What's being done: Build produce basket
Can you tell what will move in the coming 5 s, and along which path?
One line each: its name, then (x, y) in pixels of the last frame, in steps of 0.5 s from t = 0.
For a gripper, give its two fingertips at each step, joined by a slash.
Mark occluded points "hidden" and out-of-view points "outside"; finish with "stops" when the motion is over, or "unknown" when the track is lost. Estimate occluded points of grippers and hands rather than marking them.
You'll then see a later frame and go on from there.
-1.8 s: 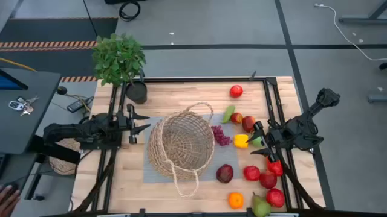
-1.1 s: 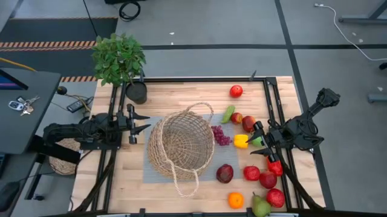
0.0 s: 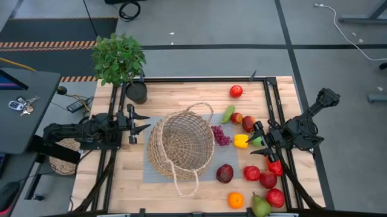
robot's right gripper: (250, 153)/(245, 143) (250, 153)/(245, 143) (247, 123)/(246, 115) (246, 114)/(247, 109) (241, 122)/(242, 115) (234, 135)/(235, 128) (235, 139)/(238, 130) (237, 146)/(239, 132) (240, 148)/(241, 133) stops

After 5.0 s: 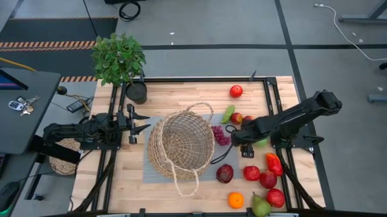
yellow bell pepper: hidden hidden (232, 122) (230, 120) (220, 122) (202, 129) (194, 135) (186, 140) hidden hidden (186, 147)
robot's right gripper: (242, 148)/(242, 136) (235, 139)/(234, 125) (226, 130)/(224, 114) (225, 129)/(221, 111) (218, 132)/(214, 115) (198, 141)/(194, 125) (190, 146)/(187, 132) (185, 149)/(182, 136) (186, 154)/(183, 141) (185, 156)/(182, 143) (186, 152)/(184, 136)

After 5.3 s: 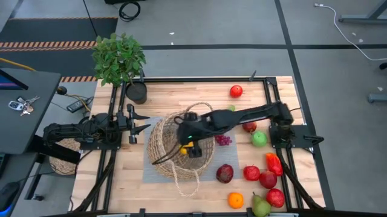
orange: (236, 200) (236, 200) (236, 200) (236, 200) (236, 200) (236, 200) (236, 200) (236, 200) (239, 197) (233, 179) (224, 156)
robot's right gripper: (184, 146)/(183, 128) (206, 137)/(209, 117) (224, 147)/(228, 129) (222, 168)/(224, 152) (224, 176)/(225, 161) (227, 197)/(229, 180) (233, 209)/(234, 192) (235, 209)/(235, 193) (237, 204)/(236, 191) (229, 189)/(229, 174) (218, 161)/(222, 145)

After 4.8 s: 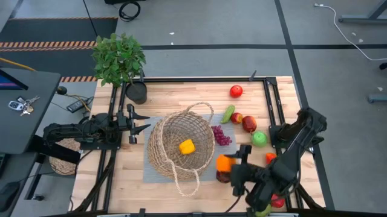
orange: (226, 163) (223, 146) (222, 143) (218, 144) (208, 146) (195, 144) (188, 144) hidden hidden hidden (178, 130)
robot's right gripper: (221, 169)/(224, 154) (219, 155)/(221, 138) (222, 152)/(220, 134) (224, 151)/(217, 135) (209, 155)/(202, 141) (194, 151)/(190, 137) (189, 151)/(184, 137) (184, 149)/(178, 137) (180, 150)/(173, 139) (186, 149)/(179, 136) (187, 147)/(181, 131)

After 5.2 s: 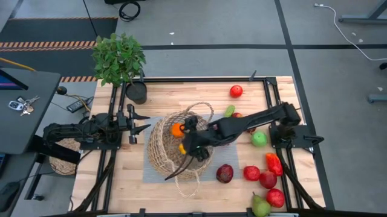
robot's right gripper: (189, 148)/(184, 131) (214, 150)/(210, 132) (232, 132)/(235, 117) (235, 119)/(240, 106) (234, 118)/(239, 105) (230, 113)/(237, 101) (236, 117)/(244, 106) (234, 121)/(242, 110) (235, 121)/(241, 112) (235, 113)/(239, 106) (235, 118)/(242, 108)

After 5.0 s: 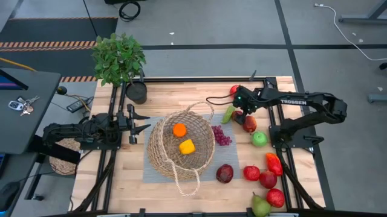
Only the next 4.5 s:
small red-yellow apple: (237, 116) (237, 117) (235, 110) (233, 104) (231, 97) (228, 101) (216, 110) (199, 125) (194, 133) (188, 142)
robot's right gripper: (235, 118)/(242, 108) (234, 121)/(239, 111) (234, 120)/(238, 112) (231, 110)/(237, 103) (227, 100)/(231, 92) (225, 105)/(229, 95) (213, 115)/(216, 103) (193, 134)/(194, 121) (185, 146)/(185, 134) (187, 147)/(186, 136)

